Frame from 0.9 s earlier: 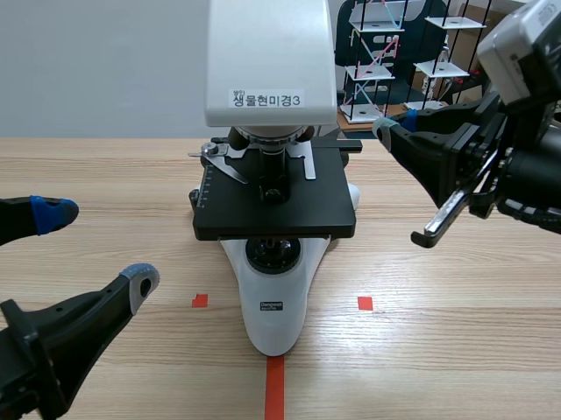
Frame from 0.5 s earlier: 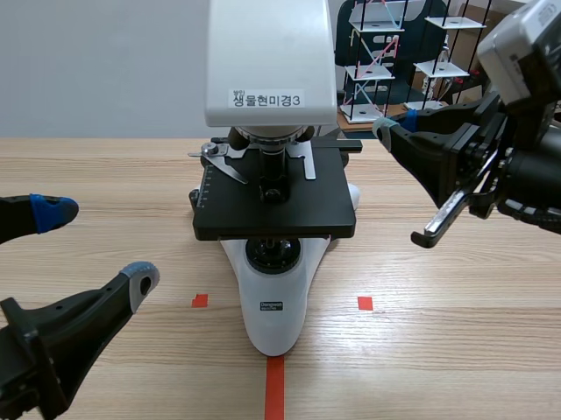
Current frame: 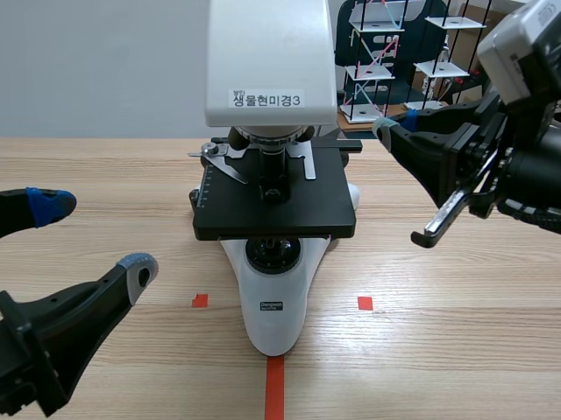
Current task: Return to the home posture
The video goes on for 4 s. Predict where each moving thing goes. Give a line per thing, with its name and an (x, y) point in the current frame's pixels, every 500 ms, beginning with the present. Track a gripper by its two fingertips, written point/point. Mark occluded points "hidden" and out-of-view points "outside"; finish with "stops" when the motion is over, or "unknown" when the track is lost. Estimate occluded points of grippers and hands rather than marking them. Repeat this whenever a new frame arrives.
robot's right gripper: (386, 124)/(387, 124) (386, 132)/(387, 131) (399, 298)/(467, 214) (438, 331)/(509, 233) (438, 326)/(509, 228) stops

